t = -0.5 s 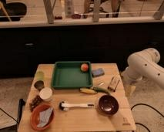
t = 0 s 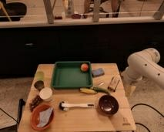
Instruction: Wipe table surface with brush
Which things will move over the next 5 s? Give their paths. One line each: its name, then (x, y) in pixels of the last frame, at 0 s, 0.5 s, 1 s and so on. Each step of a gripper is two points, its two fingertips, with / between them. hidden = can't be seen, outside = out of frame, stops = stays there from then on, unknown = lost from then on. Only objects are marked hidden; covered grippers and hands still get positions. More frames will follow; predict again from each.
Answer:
robot's right gripper: (128, 96)/(123, 77) (128, 96)/(123, 77) (128, 96)/(123, 77) (122, 98)/(117, 79) (116, 101)/(110, 82) (110, 103)/(104, 84) (102, 105)/(96, 86) (98, 106)/(91, 87) (91, 108)/(85, 89) (86, 110)/(80, 92) (84, 113)/(79, 95)

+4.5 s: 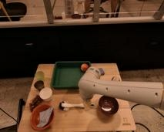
robot's right gripper: (86, 110)/(80, 92) (84, 113)/(79, 95) (84, 114)/(79, 97) (84, 115)/(79, 97) (85, 115)/(79, 98) stops

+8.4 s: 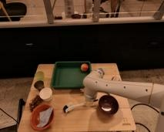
white dish brush: (80, 105) (81, 106) (81, 106) (80, 102) (78, 103) (81, 103) (85, 103) (83, 104) (74, 107) (80, 110) (81, 104)
robot's right gripper: (87, 105)/(87, 104) (88, 106)/(88, 105) (89, 105)/(88, 104) (89, 102)/(88, 101) (84, 104)/(83, 103) (87, 108)/(87, 106) (97, 103)/(97, 102) (91, 101)/(90, 99) (81, 105)/(80, 103) (87, 106)/(87, 105) (89, 100)/(88, 99)

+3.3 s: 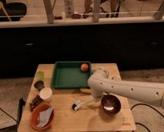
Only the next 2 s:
white dish brush: (87, 103) (77, 105) (77, 109) (81, 106) (77, 106)
robot's right gripper: (96, 101)/(95, 100) (83, 102)/(83, 101) (83, 107)/(82, 106) (90, 102)/(89, 101) (83, 101)/(82, 99)

